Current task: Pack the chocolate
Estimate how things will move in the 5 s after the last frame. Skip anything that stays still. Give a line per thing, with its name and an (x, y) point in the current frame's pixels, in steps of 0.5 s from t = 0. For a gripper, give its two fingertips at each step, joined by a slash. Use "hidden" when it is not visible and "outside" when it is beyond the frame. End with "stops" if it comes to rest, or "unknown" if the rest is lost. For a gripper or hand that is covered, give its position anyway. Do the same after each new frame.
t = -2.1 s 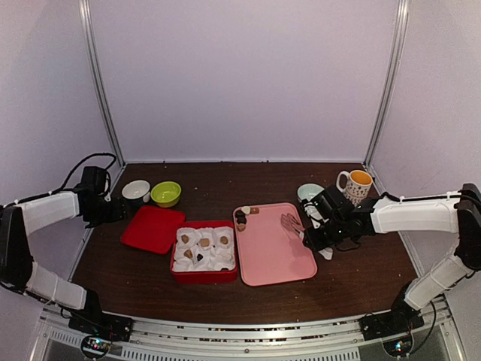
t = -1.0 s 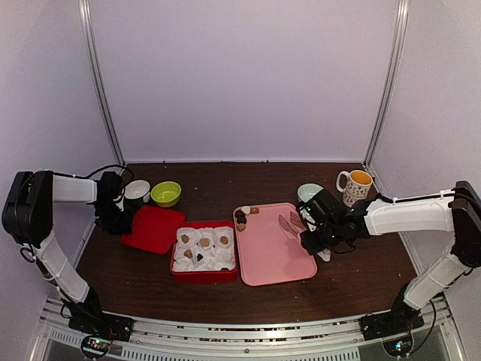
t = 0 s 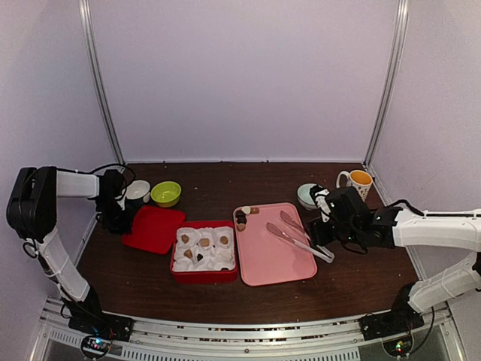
red square lid: (153, 229) (153, 225) (146, 219) (136, 196) (148, 168) (175, 171) (189, 191) (178, 225) (147, 274) (142, 274) (141, 267)
robot's left gripper: (124, 233)/(130, 232) (128, 234)/(128, 234) (121, 226)/(121, 226) (102, 191)/(102, 191) (110, 170)/(110, 170) (136, 172)/(136, 172) (152, 181)/(152, 181) (157, 192)/(157, 192) (163, 196)/(163, 196) (128, 223)/(144, 223) (101, 254)/(117, 247)
robot's right gripper: (305, 228)/(322, 220) (305, 222)/(323, 215) (305, 222)/(322, 215) (303, 223)/(319, 215) (301, 211)/(318, 202) (312, 189)/(336, 179) (286, 227)/(308, 189) (282, 244)/(300, 200) (272, 254)/(282, 216) (266, 261)/(281, 219) (271, 264)/(289, 222)

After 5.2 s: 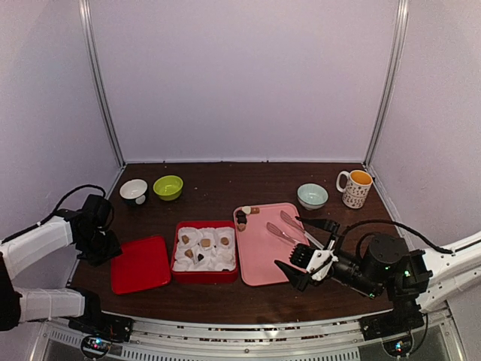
red square lid: (141, 265) (140, 264) (139, 260) (139, 255) (138, 251) (133, 229) (150, 225) (166, 235) (171, 243) (175, 253) (175, 252)
robot's left gripper: (105, 259)/(118, 252) (109, 261)/(120, 256) (100, 267)/(111, 260) (106, 264)/(110, 262) (108, 260)/(108, 260) (100, 237)/(100, 237) (116, 217)/(116, 217) (139, 227)/(139, 227) (145, 230)/(145, 230) (152, 236)/(152, 236) (149, 233)/(158, 231)
robot's right gripper: (276, 263)/(295, 220) (277, 264)/(297, 222) (276, 266)/(294, 224) (275, 266)/(294, 224) (276, 265)/(295, 223) (268, 272)/(285, 229) (240, 269)/(251, 225) (216, 274)/(212, 239) (195, 265)/(190, 241) (190, 262)/(187, 254) (190, 267)/(190, 266)

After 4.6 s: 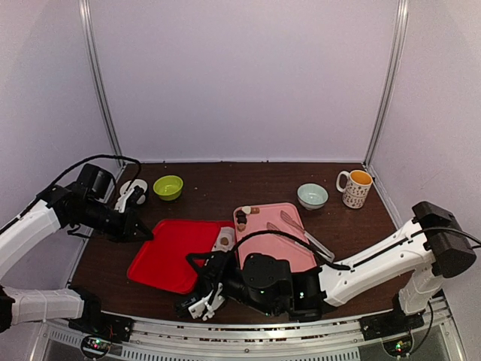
red square lid: (175, 255) (175, 251) (187, 208) (209, 179) (210, 186) (203, 191) (203, 192) (203, 192) (206, 207) (212, 226) (211, 237)
robot's left gripper: (152, 236)/(152, 236) (145, 229)/(157, 227) (109, 187)/(125, 190) (117, 172)/(126, 185) (159, 176)/(154, 192) (161, 184)/(159, 186) (167, 186)/(167, 186) (166, 181)/(166, 181) (177, 200)/(178, 199) (186, 220)/(188, 219) (185, 233)/(187, 231)
robot's right gripper: (189, 264)/(187, 258) (191, 267)/(190, 265) (206, 240)/(206, 238) (238, 193)/(238, 191) (233, 201)/(233, 200) (229, 196)/(229, 195) (236, 190)/(235, 188) (229, 195)/(232, 194) (229, 216)/(235, 216) (232, 236)/(239, 237) (228, 246)/(237, 247)

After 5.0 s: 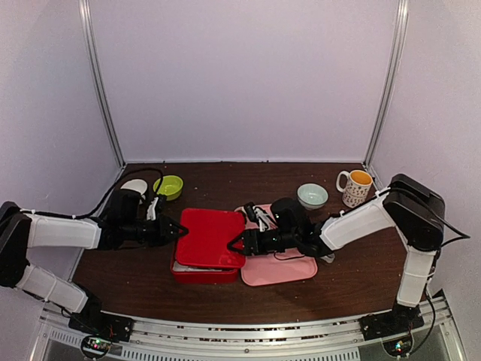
red square lid: (211, 238) (206, 241) (204, 246) (204, 246) (204, 246) (204, 246) (204, 246) (204, 246) (202, 245) stops
robot's left gripper: (184, 233)/(187, 231) (178, 235)/(180, 233) (168, 242)/(175, 239) (167, 241)/(174, 239) (174, 233)/(175, 233) (168, 232)/(177, 230) (166, 224)/(174, 223) (176, 226)/(182, 224) (182, 218)/(185, 217) (183, 220)/(186, 219) (181, 223)/(185, 222)
robot's right gripper: (227, 247)/(237, 247) (223, 252)/(236, 250) (220, 250)/(234, 246) (221, 250)/(236, 246) (223, 245)/(236, 241) (227, 235)/(243, 232) (224, 218)/(238, 216) (217, 217)/(230, 215) (217, 219)/(227, 219) (224, 229)/(233, 229) (227, 230)/(238, 228)

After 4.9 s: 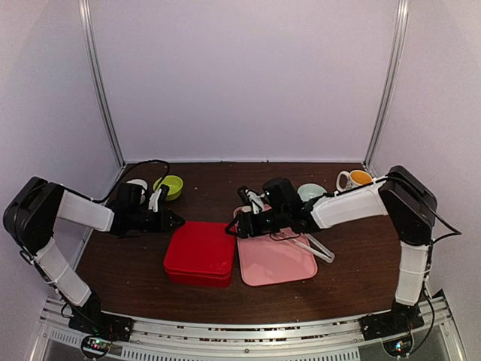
robot's right gripper: (226, 230)/(237, 229) (223, 245)/(234, 236) (226, 279)/(230, 257) (231, 291)/(229, 270) (227, 285)/(226, 270) (225, 280)/(223, 272) (223, 281)/(223, 276) (221, 281)/(221, 278) (228, 286)/(228, 277) (236, 251)/(249, 235) (242, 261)/(269, 260)

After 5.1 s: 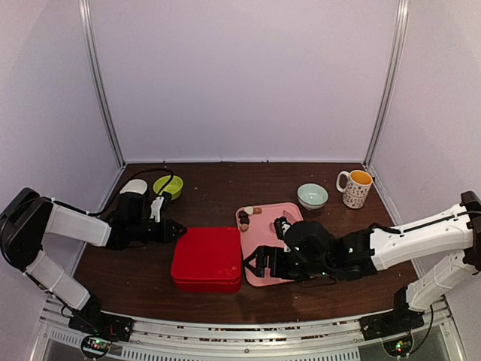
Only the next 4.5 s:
red square lid: (207, 254) (210, 257) (212, 258) (211, 257) (209, 257) (205, 256) (202, 256) (204, 262) (204, 266) (204, 266)
red box of chocolates: (207, 261) (210, 264) (212, 265) (211, 264) (209, 264) (205, 263) (202, 263) (204, 268) (205, 272) (205, 272)
robot's left gripper: (183, 231)/(186, 231) (182, 236)/(186, 237) (182, 238)/(186, 238) (182, 237)/(186, 238) (180, 237)/(184, 237) (179, 235)/(183, 235) (178, 234)/(181, 234) (175, 243)/(179, 243) (163, 247)/(173, 245) (174, 236)/(174, 236)
robot's right gripper: (245, 263)/(273, 267) (243, 269)/(266, 281) (236, 274)/(250, 286) (239, 276)/(246, 284) (235, 277)/(241, 284) (230, 280)/(236, 286) (225, 280)/(231, 286) (223, 275)/(239, 283) (235, 292)/(252, 288) (240, 312)/(240, 312)

